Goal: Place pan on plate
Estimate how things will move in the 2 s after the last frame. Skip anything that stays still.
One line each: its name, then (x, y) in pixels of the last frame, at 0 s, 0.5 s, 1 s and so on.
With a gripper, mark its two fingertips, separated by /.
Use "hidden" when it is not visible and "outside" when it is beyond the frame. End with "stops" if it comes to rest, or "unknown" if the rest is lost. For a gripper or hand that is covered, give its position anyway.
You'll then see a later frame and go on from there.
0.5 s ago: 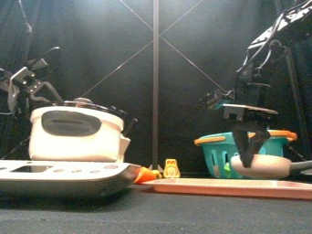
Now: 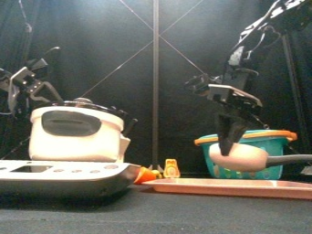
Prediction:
cream pan with gray handle: (246, 158) (226, 153) (230, 163) (232, 166) (233, 170)
right gripper: (225, 155)/(225, 153) (203, 148)/(204, 147) (211, 158)/(212, 155) (211, 158)/(213, 158) (211, 157)/(214, 161)

